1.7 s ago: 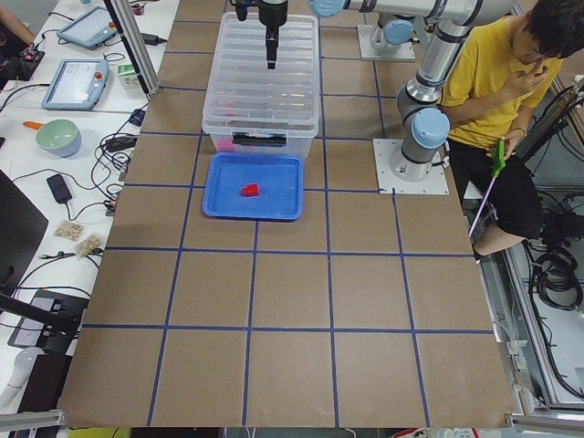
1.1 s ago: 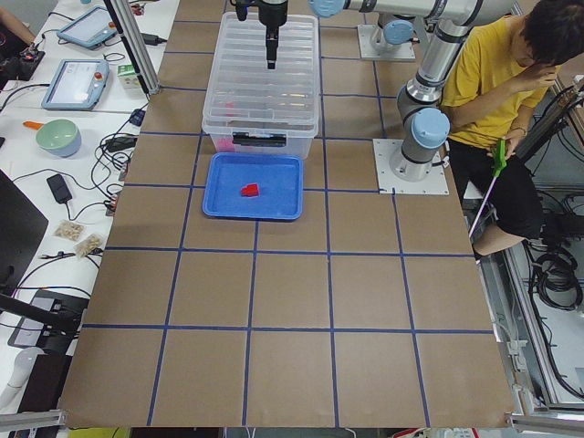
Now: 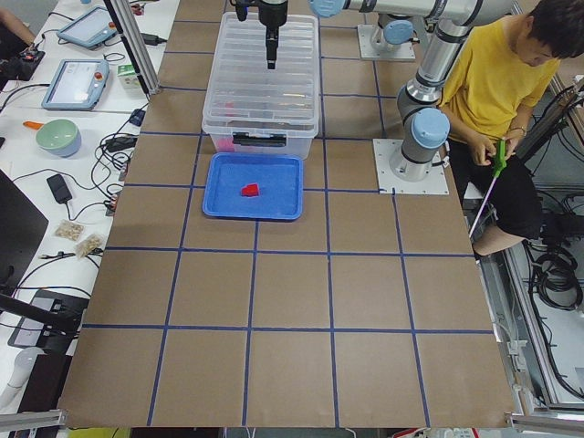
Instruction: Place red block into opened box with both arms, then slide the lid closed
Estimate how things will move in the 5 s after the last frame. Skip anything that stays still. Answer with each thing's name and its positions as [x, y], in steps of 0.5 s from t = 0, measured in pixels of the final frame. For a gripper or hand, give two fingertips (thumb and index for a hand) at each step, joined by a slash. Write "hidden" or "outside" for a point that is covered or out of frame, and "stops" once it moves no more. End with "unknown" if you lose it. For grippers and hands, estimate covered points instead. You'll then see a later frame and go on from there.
clear ribbed plastic lid: [265, 71] [265, 71] [265, 71] [265, 64] [266, 51] [267, 43] [267, 38] stops
human hand on the right: [504, 139]/[505, 158] [509, 137]/[511, 151] [514, 134]/[518, 144] [527, 116]/[532, 120] [549, 82]/[555, 79] [553, 77]/[559, 72] stops
robot's left gripper: [271, 70]/[272, 51] [271, 69]/[272, 51] [271, 69]/[272, 51] [271, 69]/[272, 50] [271, 69]/[272, 50] [271, 69]/[272, 51] [271, 69]/[272, 51] [271, 69]/[272, 50] [272, 70]/[272, 51] [272, 78]/[272, 59] [267, 112]/[265, 91]
robot's right gripper: [272, 8]/outside [272, 20]/[275, 8] [272, 22]/[275, 11] [272, 19]/[273, 7] [272, 10]/outside [272, 3]/outside outside outside outside outside outside

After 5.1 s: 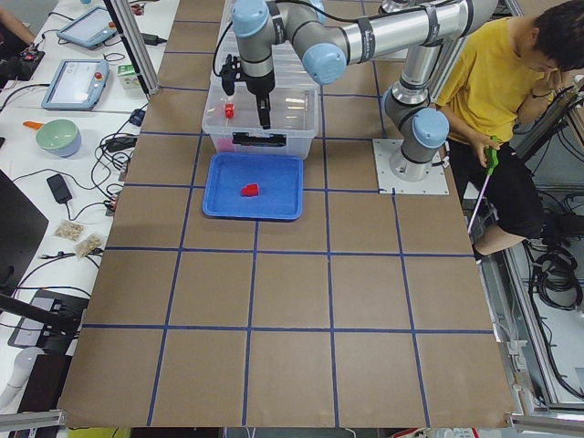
red block: [250, 190] [250, 190] [250, 190] [250, 190] [250, 190] [250, 190] [247, 182] [241, 162] [242, 137] [249, 107] [255, 110]
human hand on the right: [553, 78]/[559, 73] [553, 78]/[559, 73] [553, 78]/[559, 73] [553, 81]/[559, 78] [551, 96]/[557, 99] [548, 111]/[553, 118] [541, 124]/[547, 131] [532, 133]/[539, 140] [525, 142]/[532, 149] [521, 149]/[526, 157] [528, 156]/[536, 162]
robot's left gripper: [267, 128]/[265, 105] [258, 169]/[258, 145] [251, 187]/[250, 163] [257, 197]/[254, 174] [260, 200]/[257, 179] [261, 199]/[257, 183] [257, 196]/[256, 187] [250, 180]/[249, 171] [250, 132]/[250, 124] [258, 107]/[259, 100] [262, 119]/[263, 113]

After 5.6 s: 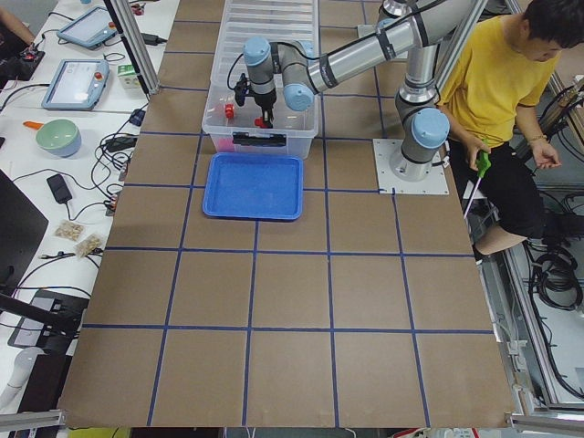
green-handled reacher stick: [478, 179] [476, 178] [473, 180] [471, 181] [469, 183] [491, 183] [518, 183] [551, 158] [580, 125] hidden hidden
human hand on the left: [490, 151]/[476, 169] [486, 151]/[473, 169] [482, 151]/[470, 169] [479, 152]/[468, 170] [475, 153]/[465, 171] [474, 153]/[467, 169] [473, 153]/[470, 166] [519, 142]/[515, 152] [580, 127]/[574, 135] outside outside
human hand on the right: [538, 163]/[551, 167] [525, 184]/[537, 189] [514, 186]/[522, 192] [503, 186]/[506, 192] [492, 186]/[491, 192] [489, 185]/[487, 191] [487, 183]/[487, 190] [497, 171]/[498, 178] [512, 157]/[514, 163] outside outside
robot's left gripper: [271, 128]/[271, 121] [275, 132]/[275, 125] [276, 134]/[277, 127] [276, 134]/[276, 127] [272, 134]/[273, 120] [259, 119]/[260, 100] [258, 89]/[259, 69] [265, 73]/[268, 53] [268, 70]/[270, 51] [267, 66]/[271, 47] [266, 65]/[269, 46]

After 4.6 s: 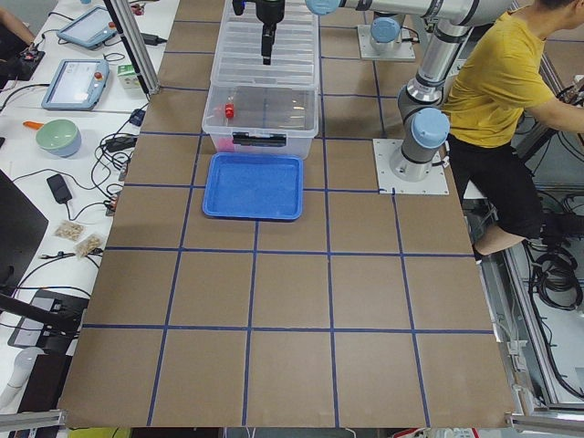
clear ribbed plastic lid: [267, 36] [267, 38] [267, 48] [266, 59] [265, 69] [265, 73] stops
robot's right gripper: outside outside [277, 0]/outside [275, 9]/outside [275, 19]/[277, 7] [272, 25]/[275, 13] [265, 9]/outside outside outside stops

